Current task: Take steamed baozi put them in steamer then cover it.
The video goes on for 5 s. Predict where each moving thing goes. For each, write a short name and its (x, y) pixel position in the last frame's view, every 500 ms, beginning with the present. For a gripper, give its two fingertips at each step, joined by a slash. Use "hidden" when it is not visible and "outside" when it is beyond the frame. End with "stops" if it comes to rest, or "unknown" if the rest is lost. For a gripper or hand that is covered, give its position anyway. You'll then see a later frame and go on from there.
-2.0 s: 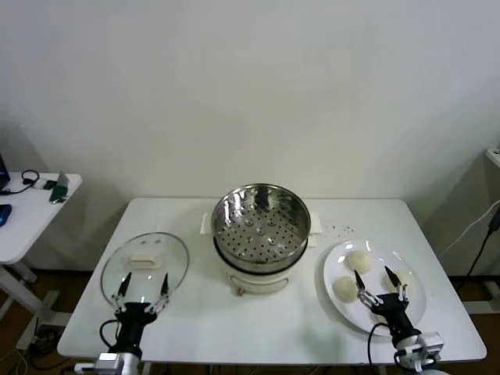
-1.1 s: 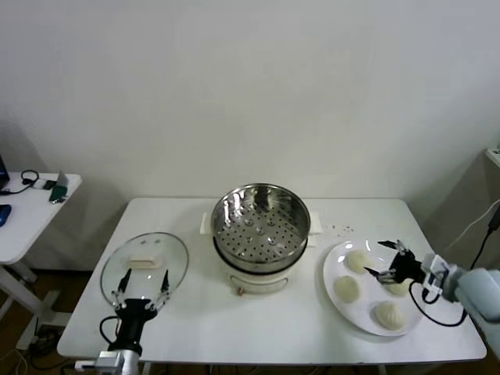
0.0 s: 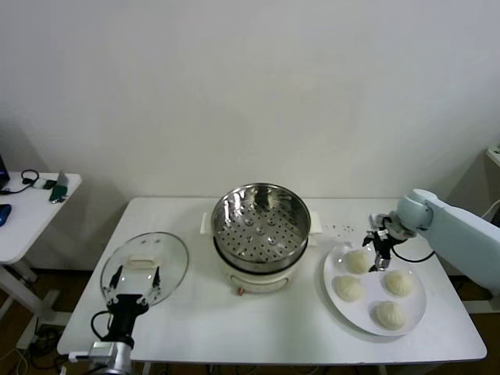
white baozi: (359, 262) (359, 262) (359, 261) (360, 257) (348, 212) (305, 184) (292, 193) (278, 203) (265, 213) stops
robot's right gripper: (363, 247)/(369, 272) (358, 251)/(365, 276) (357, 252)/(363, 273) (357, 240)/(364, 260) (334, 190)/(348, 210) (282, 180)/(304, 194) (256, 197)/(280, 205) (254, 209)/(277, 215) (253, 206)/(279, 213) (279, 186)/(305, 201) (338, 212)/(353, 239)

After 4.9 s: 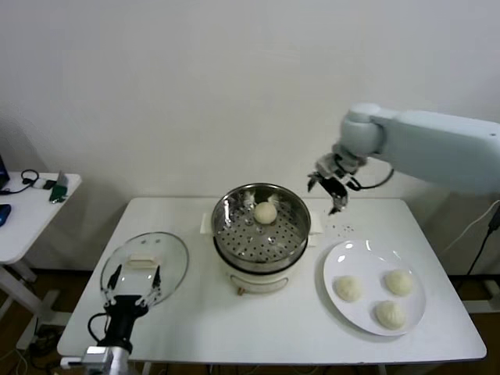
white baozi: (348, 288) (348, 288) (348, 288) (348, 288) (349, 284) (351, 254) (329, 209) (283, 215) (245, 223) (241, 231) (241, 231)
robot's left gripper: (120, 265)/(157, 266) (117, 266)/(154, 267) (116, 268)/(153, 268) (117, 269)/(155, 269) (117, 269)/(155, 270) (122, 266)/(159, 267) (129, 265)/(166, 266) stops
robot's right gripper: (327, 202)/(344, 229) (356, 250)/(368, 278) (353, 272)/(362, 300) (346, 275)/(354, 302) (347, 275)/(353, 298) (353, 233)/(358, 256) (317, 188)/(320, 211) (264, 195)/(267, 217) (244, 218)/(248, 239) (243, 219)/(248, 244) (277, 204)/(285, 230)

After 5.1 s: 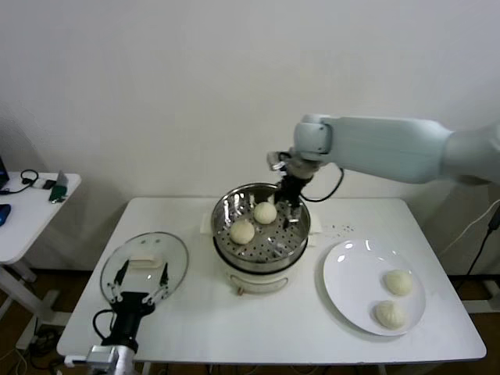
white baozi: (390, 315) (390, 315) (390, 315) (390, 315) (387, 312) (382, 303) (348, 242) (311, 213) (271, 233) (268, 239) (265, 246)
robot's left gripper: (127, 261)/(165, 264) (125, 265)/(163, 267) (126, 269)/(164, 271) (126, 271)/(163, 274) (126, 271)/(163, 273) (127, 270)/(165, 272) (128, 268)/(165, 270) (124, 268)/(162, 270) stops
robot's right gripper: (289, 204)/(298, 230) (349, 236)/(361, 264) (382, 280)/(397, 310) (384, 296)/(399, 327) (382, 299)/(395, 326) (375, 287)/(389, 310) (341, 220)/(362, 237) (285, 203)/(311, 211) (259, 236)/(285, 238) (252, 247)/(280, 248) (254, 231)/(285, 235)

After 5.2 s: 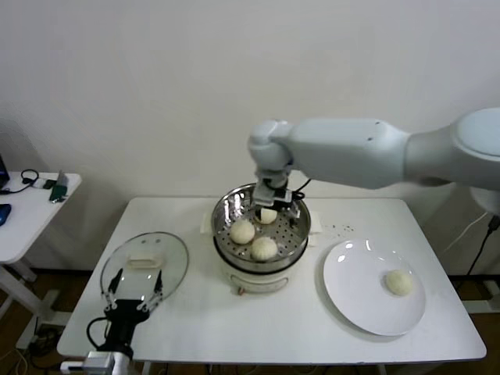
white baozi: (398, 283) (398, 283) (398, 283) (398, 283) (397, 282) (391, 271) (369, 238) (325, 193) (298, 206) (285, 224) (284, 227)
robot's left gripper: (121, 269)/(159, 271) (124, 269)/(161, 270) (122, 273)/(160, 274) (118, 275)/(156, 276) (118, 274)/(156, 275) (119, 272)/(157, 273) (128, 267)/(165, 269) (134, 264)/(171, 268) (135, 265)/(171, 269) (133, 268)/(169, 271) (132, 270)/(168, 272)
robot's right gripper: (269, 215)/(299, 225) (336, 212)/(356, 236) (384, 248)/(397, 275) (395, 265)/(406, 293) (393, 268)/(403, 295) (393, 267)/(400, 290) (368, 217)/(372, 238) (321, 185)/(324, 207) (287, 202)/(291, 224) (286, 216)/(290, 238) (285, 211)/(290, 236)

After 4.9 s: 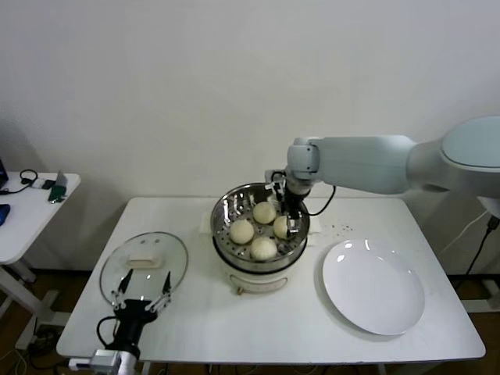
robot's left gripper: (132, 270)/(168, 272) (133, 269)/(169, 272) (132, 261)/(168, 264) (131, 262)/(169, 268) (133, 255)/(160, 272) (148, 257)/(155, 277) (142, 247)/(144, 266) (138, 236)/(140, 255) (142, 240)/(145, 254) (145, 244)/(146, 246) (142, 240)/(142, 242)
robot's right gripper: (285, 212)/(290, 237) (289, 198)/(294, 224) (289, 173)/(283, 201) (313, 165)/(293, 189) (359, 184)/(331, 195) (403, 225)/(372, 228) (422, 245)/(389, 247) (426, 254)/(392, 256) (424, 259)/(390, 261) stops

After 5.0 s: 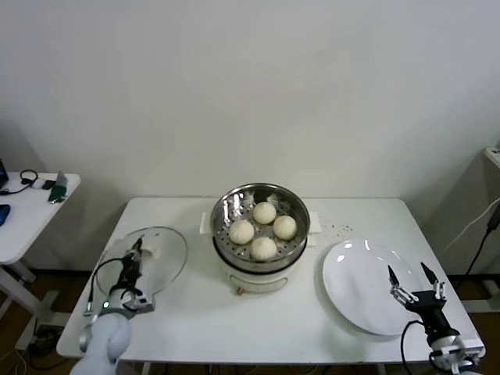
glass lid with white handle: (142, 262) (124, 252) (129, 232) (191, 214) (241, 214) (262, 220) stops
robot's left gripper: (142, 240)/(142, 242) (121, 227)/(123, 229) (118, 204)/(120, 206) (185, 181)/(186, 183) (242, 183)/(242, 185) (264, 189)/(264, 192) (263, 193)/(263, 195) (262, 193)/(262, 195) (258, 195)/(258, 198) (258, 193)/(260, 205) (249, 191)/(255, 214)
robot's right gripper: (422, 262)/(389, 265) (418, 259)/(386, 263) (407, 255)/(376, 260) (397, 251)/(366, 256) (398, 253)/(368, 258) (401, 256)/(371, 261) (402, 257)/(372, 261) (405, 258)/(374, 263) stops

